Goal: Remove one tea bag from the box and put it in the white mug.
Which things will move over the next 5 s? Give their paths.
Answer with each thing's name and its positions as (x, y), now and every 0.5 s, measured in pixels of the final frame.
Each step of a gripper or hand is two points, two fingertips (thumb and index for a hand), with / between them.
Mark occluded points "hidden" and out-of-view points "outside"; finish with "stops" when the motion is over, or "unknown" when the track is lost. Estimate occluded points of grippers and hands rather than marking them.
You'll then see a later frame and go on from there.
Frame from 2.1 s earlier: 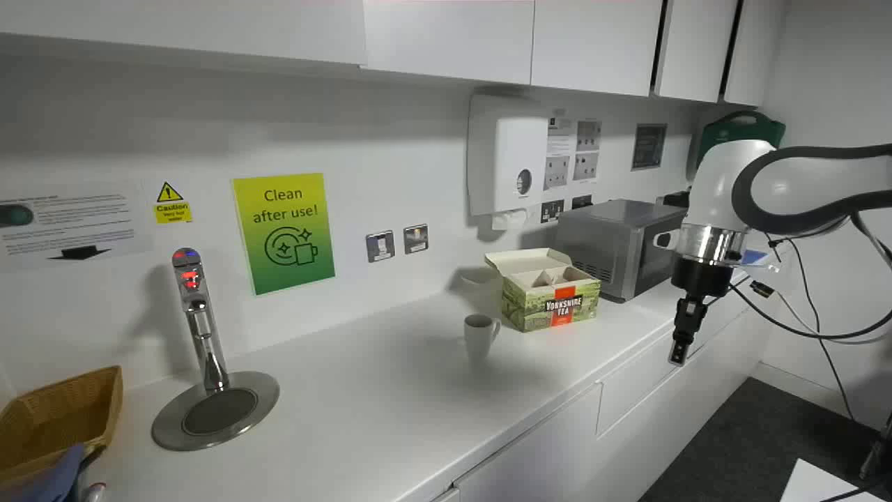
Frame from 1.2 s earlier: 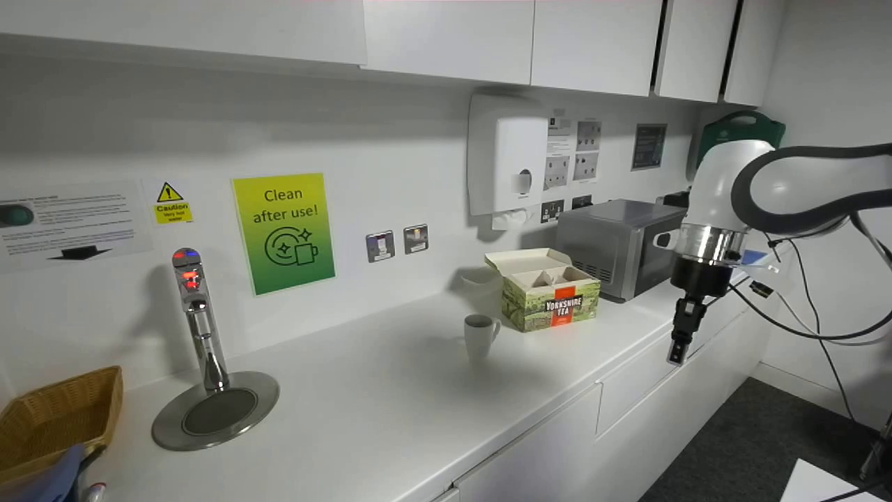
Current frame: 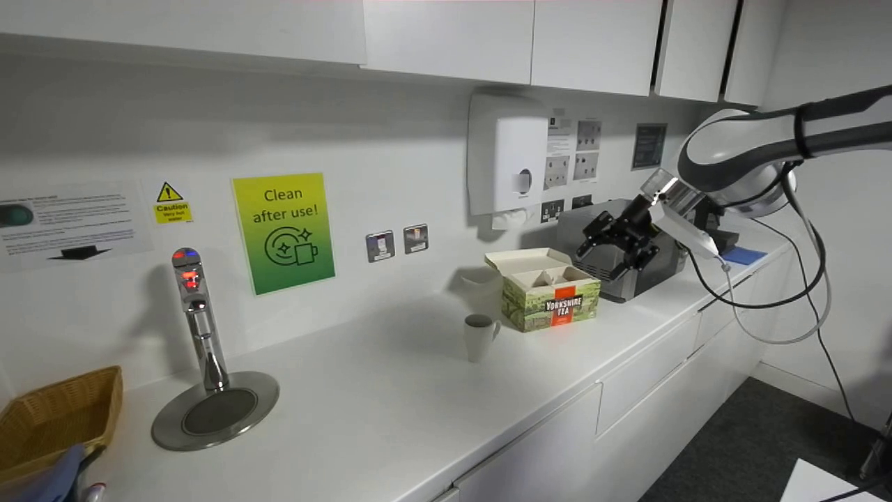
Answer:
gripper: (609, 278)/(578, 260) (608, 277)/(577, 258) (615, 256)/(585, 236) (633, 241)/(599, 228) (622, 238)/(587, 228) (623, 239)/(587, 229) (616, 238)/(582, 229) (619, 245)/(583, 244) (615, 232)/(585, 240) stops

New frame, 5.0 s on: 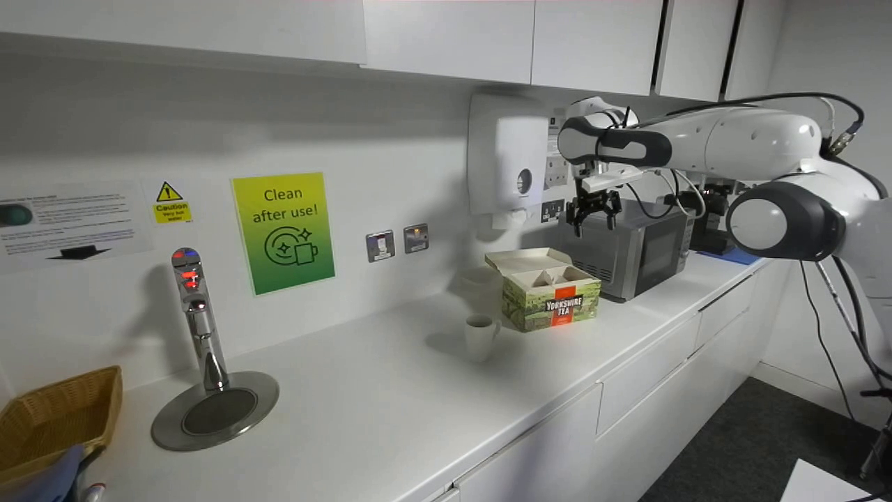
black smartphone: hidden (149, 351) (305, 293) (337, 285) stops
hand on the left: outside (106, 333)/(151, 357) (273, 277)/(307, 298) (310, 271)/(340, 291) (313, 268)/(343, 289) stops
hand on the right: outside (185, 383)/(209, 368) (334, 304)/(344, 306) (362, 291)/(370, 296) (365, 288)/(372, 295) (364, 290)/(371, 296) stops
gripper: (611, 229)/(582, 238) (610, 231)/(581, 239) (602, 246)/(574, 256) (592, 259)/(565, 268) (580, 267)/(554, 275) (573, 273)/(546, 281) (571, 270)/(545, 277) (572, 274)/(545, 282) (571, 277)/(554, 282) (562, 273)/(562, 273) (562, 272)/(562, 272)

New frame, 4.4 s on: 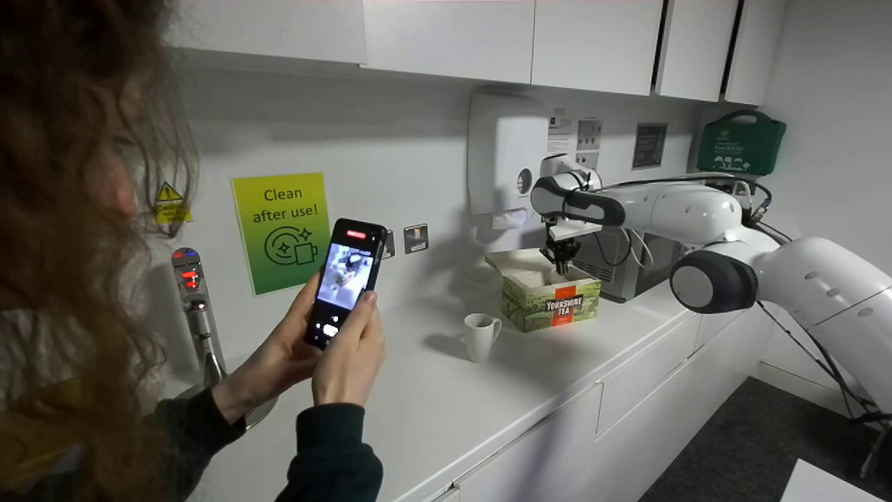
tea bag: (560, 280) (552, 277) (544, 273) (537, 271) (529, 271) (522, 271) (513, 276) (502, 287) (493, 298) (488, 301) (484, 304)
black smartphone: (344, 287) (343, 288) (341, 288) (334, 290) (305, 298) (276, 306) (260, 310) (256, 311) stops
hand on the left: (319, 273)/(347, 293) (317, 274)/(346, 293) (315, 275)/(344, 294) (308, 277)/(337, 296) (279, 282)/(310, 302) (249, 286)/(282, 309) (234, 289)/(267, 313) (231, 290)/(263, 314) stops
hand on the right: (369, 293)/(376, 301) (368, 294)/(375, 302) (366, 295)/(373, 302) (360, 297)/(367, 304) (333, 305)/(341, 313) (305, 313)/(315, 321) (290, 317)/(299, 325) (284, 319)/(294, 326) stops
gripper: (564, 273)/(560, 274) (563, 272)/(562, 272) (552, 268)/(552, 268) (539, 258)/(538, 258) (534, 246)/(534, 246) (526, 253)/(526, 253) (511, 267)/(511, 268) (501, 279)/(501, 279) (494, 286)/(494, 286) (489, 290)/(488, 290) (485, 292)/(485, 292)

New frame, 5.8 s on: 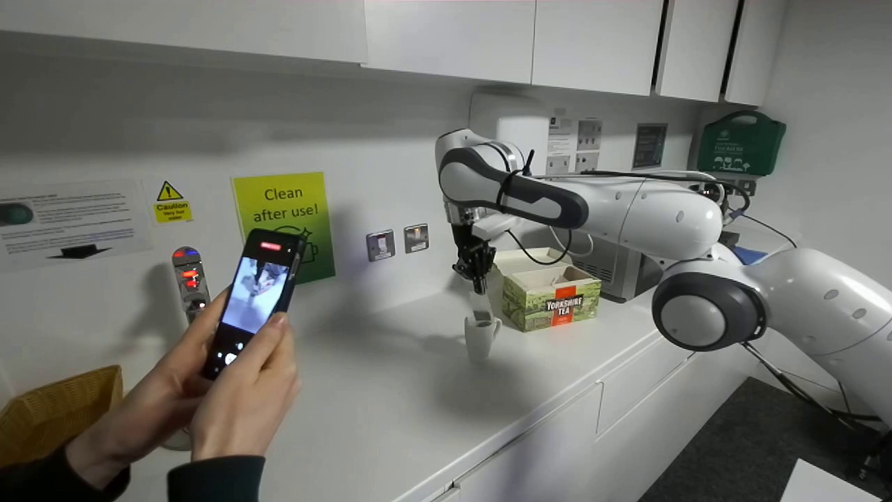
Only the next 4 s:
tea bag: (479, 308) (478, 308) (482, 313) (484, 319) (485, 327) hidden hidden hidden hidden
black smartphone: (252, 308) (252, 308) (252, 308) (254, 309) (254, 310) (251, 309) (238, 321) hidden hidden
hand on the left: (229, 289)/(259, 312) (229, 289)/(259, 312) (229, 289)/(259, 312) (229, 290)/(261, 314) (229, 290)/(261, 314) (226, 290)/(258, 313) (210, 305)/(244, 326) outside outside
hand on the right: (279, 315)/(288, 322) (279, 316)/(288, 322) (280, 315)/(288, 322) (281, 318)/(290, 325) (282, 318)/(290, 325) (276, 318)/(286, 326) (262, 332)/(273, 339) outside outside
gripper: (482, 294)/(481, 294) (480, 295)/(480, 295) (482, 298)/(482, 298) (487, 307)/(487, 307) (488, 314)/(488, 314) (489, 320)/(489, 321) (491, 326)/(491, 326) (490, 327)/(489, 328) (494, 311)/(480, 323)

